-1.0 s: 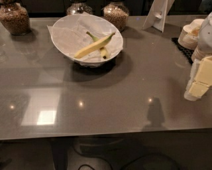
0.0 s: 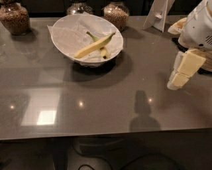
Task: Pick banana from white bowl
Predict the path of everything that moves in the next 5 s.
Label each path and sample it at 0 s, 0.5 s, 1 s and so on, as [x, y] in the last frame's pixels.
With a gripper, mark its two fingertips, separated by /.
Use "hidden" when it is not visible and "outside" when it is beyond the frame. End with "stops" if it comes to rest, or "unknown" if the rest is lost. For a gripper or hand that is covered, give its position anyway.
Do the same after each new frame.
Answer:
robot gripper: [172, 87]/[169, 31] [150, 73]/[149, 21] [137, 64]/[136, 14] [127, 59]/[125, 10] [113, 50]/[110, 11] [102, 45]/[99, 16] [98, 46]/[95, 22] [95, 50]/[93, 27] [95, 53]/[91, 34] [96, 55]/[92, 38] [95, 54]/[92, 41]

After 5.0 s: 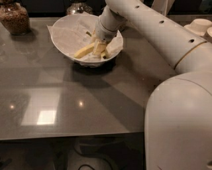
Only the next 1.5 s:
yellow banana: [94, 46] [94, 45] [96, 39] [99, 34]
robot gripper: [95, 54]/[92, 41] [96, 52]/[93, 40] [100, 45]/[97, 34] [103, 41]/[101, 29]

